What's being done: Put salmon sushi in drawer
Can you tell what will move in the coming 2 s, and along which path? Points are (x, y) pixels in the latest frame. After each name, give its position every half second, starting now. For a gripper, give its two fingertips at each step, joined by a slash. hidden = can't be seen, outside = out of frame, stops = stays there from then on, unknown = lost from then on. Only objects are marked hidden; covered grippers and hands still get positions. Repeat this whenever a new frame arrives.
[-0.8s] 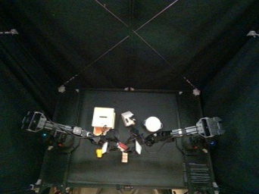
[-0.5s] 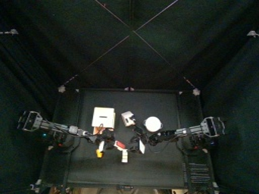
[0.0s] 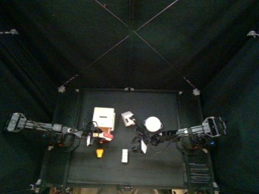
salmon sushi: (107, 136) (105, 132) (103, 130) (103, 132) (103, 134)
robot's left gripper: (106, 133)/(105, 141) (101, 126)/(102, 133) stops

